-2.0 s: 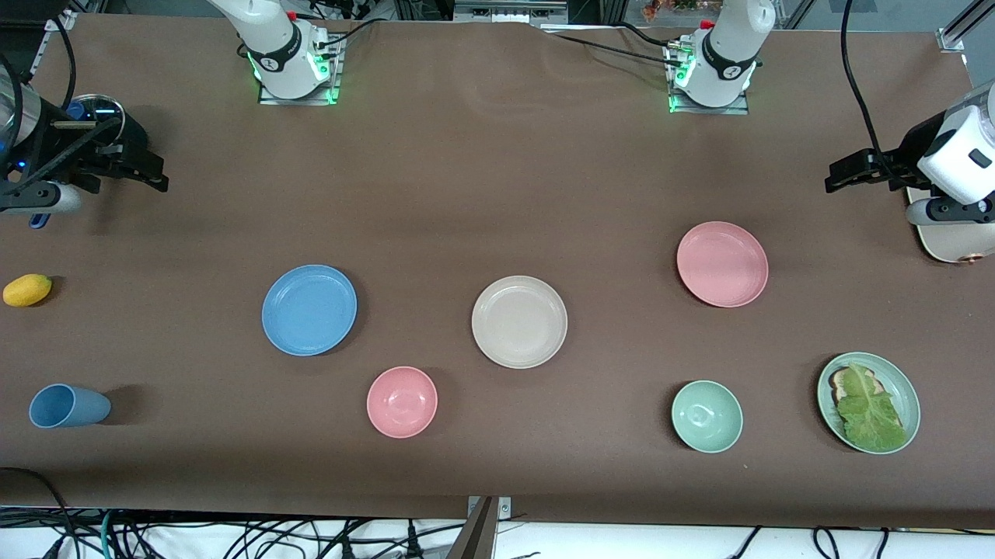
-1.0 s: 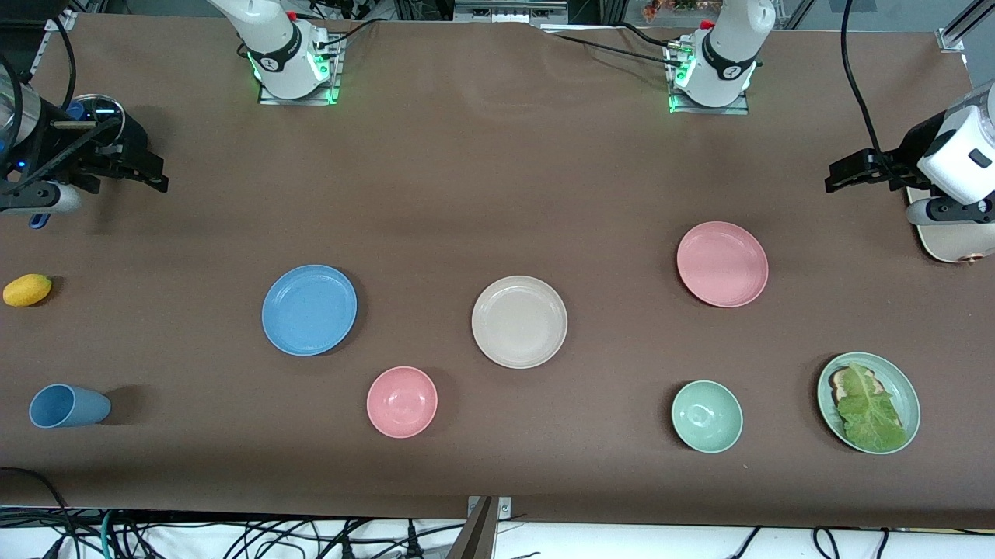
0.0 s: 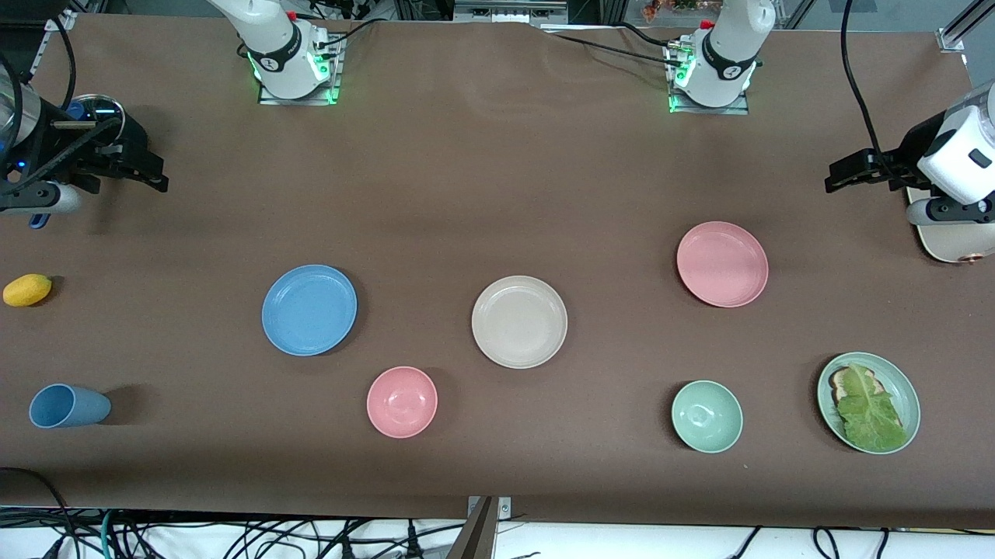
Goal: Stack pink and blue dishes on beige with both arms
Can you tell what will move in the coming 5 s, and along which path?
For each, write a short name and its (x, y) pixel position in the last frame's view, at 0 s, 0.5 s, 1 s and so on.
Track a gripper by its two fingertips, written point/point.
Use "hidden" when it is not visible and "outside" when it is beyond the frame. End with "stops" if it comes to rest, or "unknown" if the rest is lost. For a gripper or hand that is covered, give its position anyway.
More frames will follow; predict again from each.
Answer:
robot's left gripper: (828, 186)/(887, 184) (828, 186)/(887, 184) (828, 186)/(887, 184) (828, 186)/(886, 184) (822, 189)/(880, 188) (789, 226)/(840, 224) (764, 240)/(812, 239) (771, 267)/(815, 266) (769, 278)/(807, 281) (749, 272)/(783, 277) (743, 267)/(775, 272)

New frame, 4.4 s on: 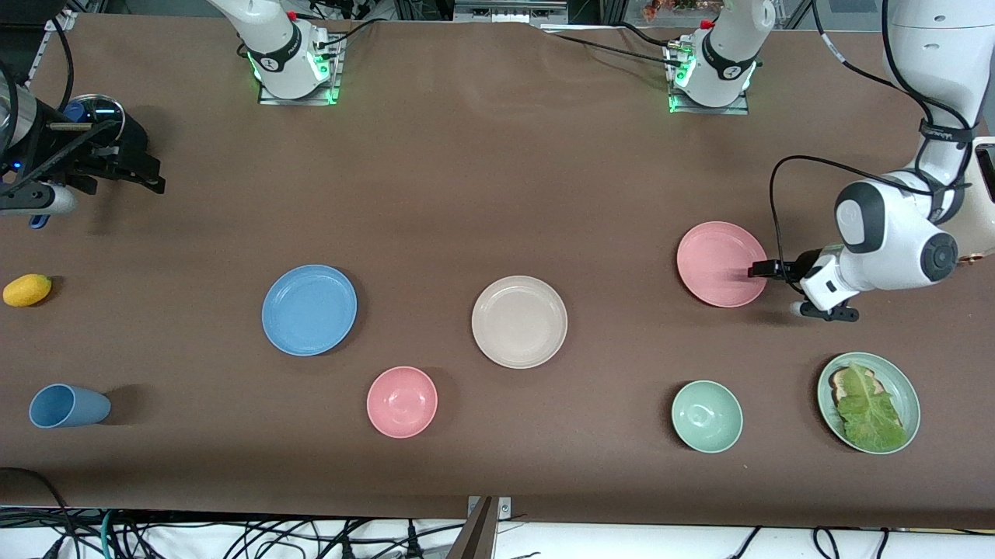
pink plate: (723, 264) (723, 264) (720, 265) (718, 265) (702, 274) (643, 285) (581, 297) (536, 306) (516, 310) (515, 313) (518, 318)
robot's left gripper: (750, 274)/(785, 279) (743, 267)/(776, 272) (746, 268)/(761, 270) (753, 267)/(755, 267) (754, 277)/(756, 277) (681, 283)/(683, 283) (626, 292)/(628, 292) (570, 293)/(572, 293) (557, 300)/(559, 299) (553, 297)/(555, 297) (550, 301)/(566, 299)
robot's right gripper: (99, 189)/(160, 188) (98, 190)/(160, 190) (99, 190)/(161, 190) (97, 191)/(159, 190) (97, 195)/(159, 194) (109, 209)/(169, 208) (141, 250)/(197, 248) (178, 290)/(228, 288) (210, 317)/(255, 315) (234, 314)/(275, 313) (248, 310)/(280, 309)

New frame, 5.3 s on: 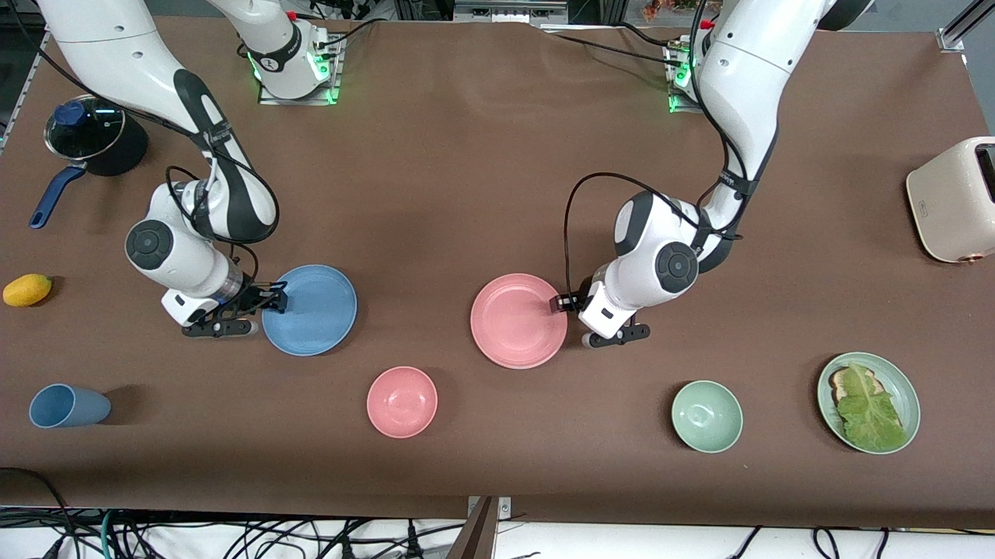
blue plate: (309, 309) (311, 309) (314, 312) (337, 307) (384, 304) (455, 303) (517, 303) (518, 308) (519, 316) stops
robot's left gripper: (553, 307)/(579, 303) (587, 283)/(620, 277) (667, 260)/(713, 256) (765, 255)/(818, 256) (781, 255)/(837, 255) (811, 243)/(869, 242) (819, 243)/(880, 241) (849, 209)/(916, 209) (833, 201)/(896, 200) (824, 196)/(886, 196) (814, 207)/(875, 207)
robot's right gripper: (253, 311)/(280, 310) (263, 312)/(275, 311) (265, 313)/(267, 313) (257, 313)/(259, 313) (358, 296)/(360, 296) (448, 289)/(450, 289) (468, 290)/(470, 290) (471, 297)/(473, 297) (472, 303)/(474, 303) (451, 310)/(474, 316) (376, 323)/(422, 330)

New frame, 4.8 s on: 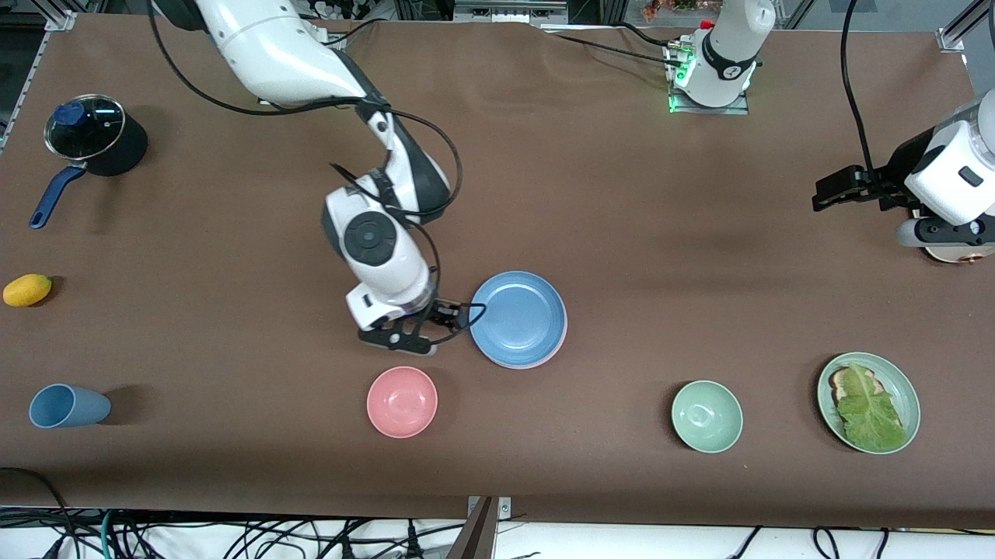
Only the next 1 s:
robot's right gripper: (412, 320)/(449, 328) (292, 317)/(343, 321) (178, 245)/(236, 244)

